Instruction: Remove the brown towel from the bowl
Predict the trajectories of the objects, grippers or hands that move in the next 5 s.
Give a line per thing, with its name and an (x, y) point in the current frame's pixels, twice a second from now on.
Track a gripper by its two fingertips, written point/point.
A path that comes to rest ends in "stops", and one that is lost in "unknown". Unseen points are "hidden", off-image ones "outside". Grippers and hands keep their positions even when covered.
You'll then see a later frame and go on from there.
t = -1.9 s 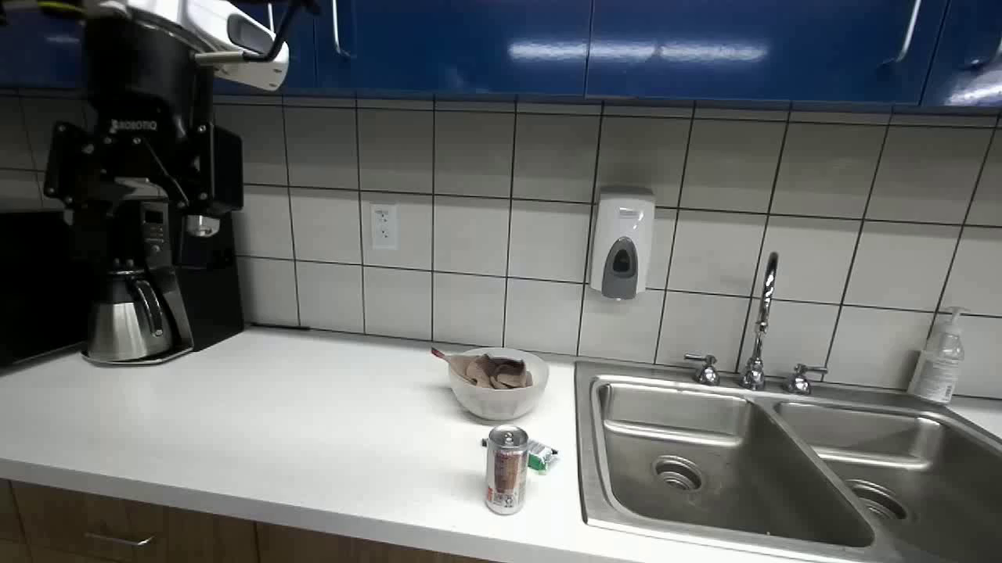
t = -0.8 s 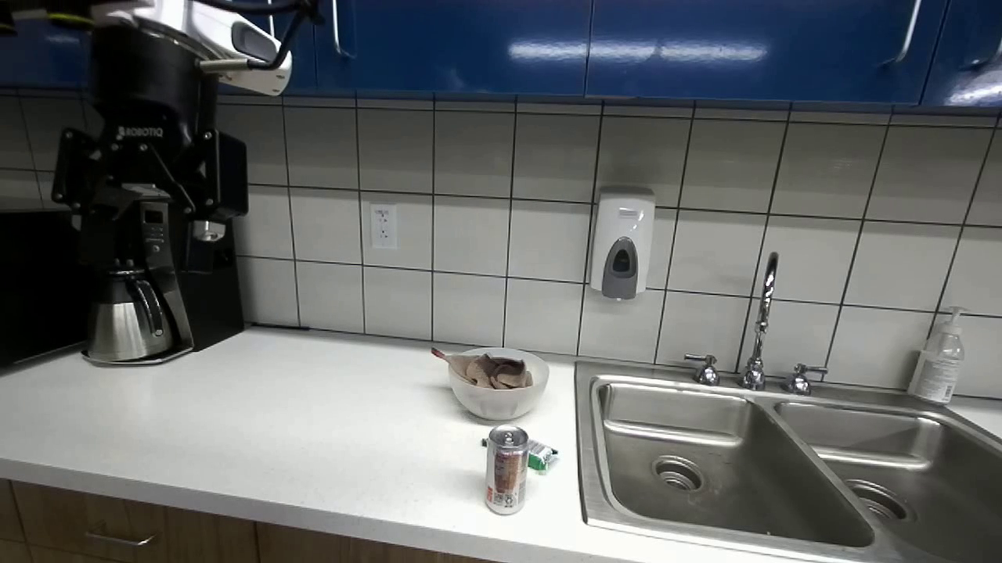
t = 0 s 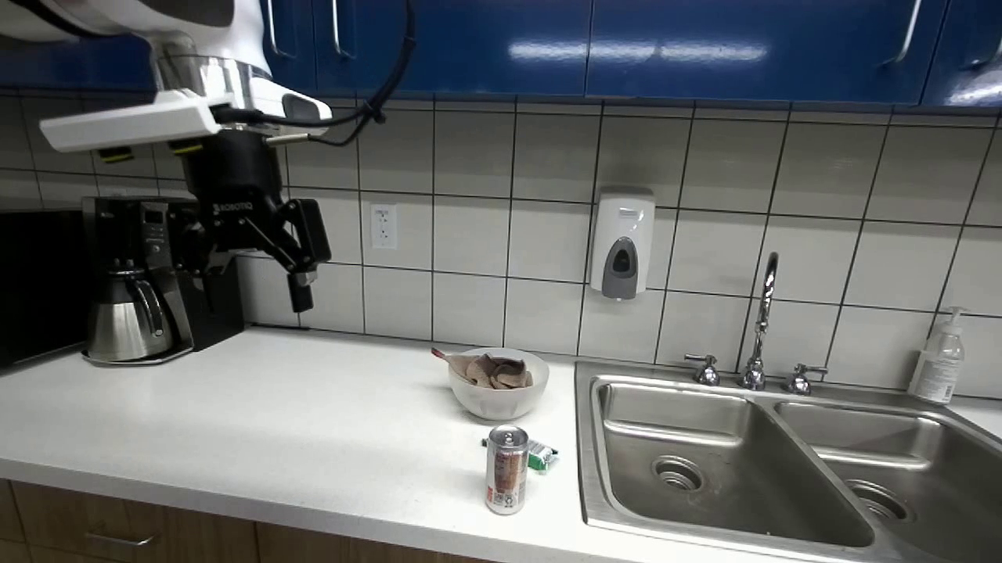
gripper: (305, 308)/(226, 312) (393, 324)/(326, 326) (433, 336)/(374, 335) (464, 345)/(409, 343) (488, 348)/(437, 346) (499, 354)/(453, 349) (506, 358)/(463, 352) (509, 368)/(470, 363) (513, 377)/(474, 372) (523, 390)/(486, 385) (514, 394)/(498, 391)

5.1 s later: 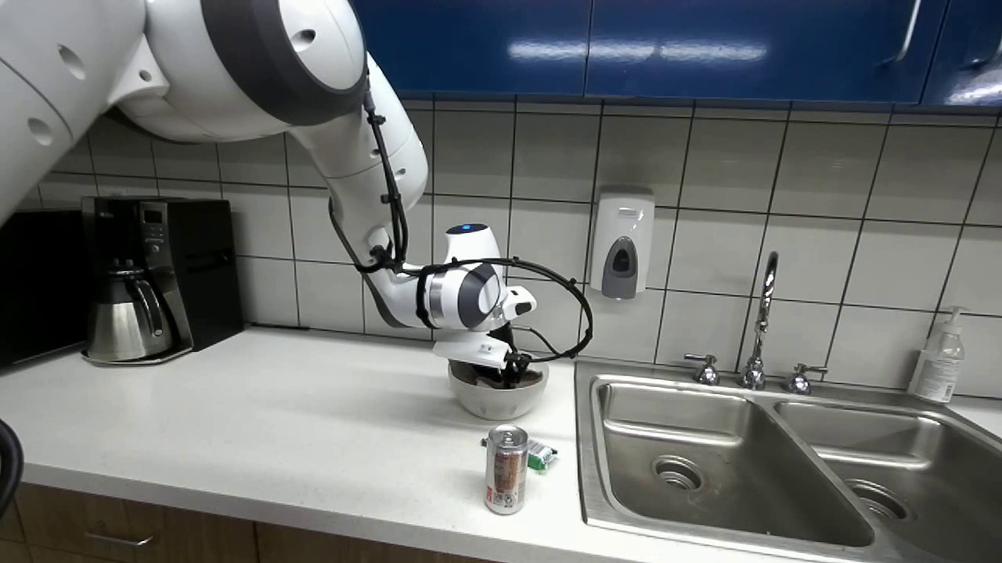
brown towel: (495, 382) (496, 377) (496, 367) (482, 352) (443, 339) (386, 335) (325, 341) (293, 380) (287, 416) (289, 431) (291, 445)
gripper: (512, 394)/(500, 392) (509, 392)/(508, 392) (508, 358)/(507, 358) (483, 327)/(481, 327) (430, 307)/(429, 306) (379, 288)/(377, 288) (330, 290)/(329, 290) (313, 327)/(311, 327) (304, 368)/(302, 368) (303, 401)/(301, 401) (321, 409)/(320, 409)

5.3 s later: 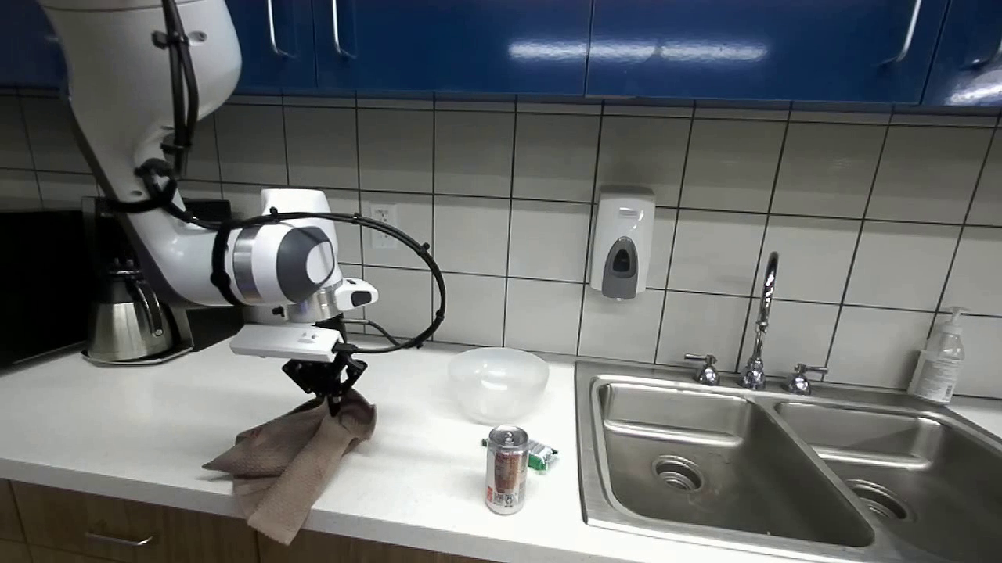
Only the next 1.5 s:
gripper: (334, 412)/(332, 412) (344, 421)/(341, 421) (357, 416)/(326, 415) (345, 397)/(295, 395)

